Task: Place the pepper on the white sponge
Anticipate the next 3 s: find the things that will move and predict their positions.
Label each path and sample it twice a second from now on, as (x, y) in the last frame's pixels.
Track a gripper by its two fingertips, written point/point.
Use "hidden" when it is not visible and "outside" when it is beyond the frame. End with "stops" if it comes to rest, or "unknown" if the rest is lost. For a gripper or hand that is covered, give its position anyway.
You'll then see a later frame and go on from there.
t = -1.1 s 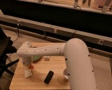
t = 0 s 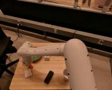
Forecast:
red pepper: (29, 66) (29, 66) (29, 66) (29, 67) (28, 67) (28, 69) (29, 70)
robot's right gripper: (30, 68)/(29, 69) (31, 67)/(28, 70) (31, 66)/(28, 70) (29, 68)/(29, 69) (31, 66)/(26, 72) (32, 66)/(24, 75) (32, 66)/(24, 76)

